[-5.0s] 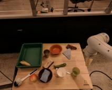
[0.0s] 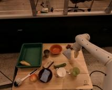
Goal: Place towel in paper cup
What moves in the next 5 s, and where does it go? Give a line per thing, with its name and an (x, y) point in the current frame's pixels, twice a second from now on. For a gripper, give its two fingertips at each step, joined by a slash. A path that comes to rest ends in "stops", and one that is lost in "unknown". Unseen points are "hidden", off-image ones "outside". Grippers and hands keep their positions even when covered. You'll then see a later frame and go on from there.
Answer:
robot's right gripper: (75, 58)/(72, 48) (74, 58)/(71, 49) (73, 58)/(70, 49) (73, 59)/(69, 50) (73, 59)/(69, 50) (73, 60)/(69, 51) stops

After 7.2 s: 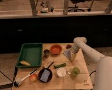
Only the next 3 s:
robot's right gripper: (73, 60)/(69, 52) (73, 60)/(69, 52) (73, 60)/(69, 52) (72, 60)/(69, 51) (71, 60)/(68, 52) (70, 57)/(68, 54) (69, 56)/(69, 55)

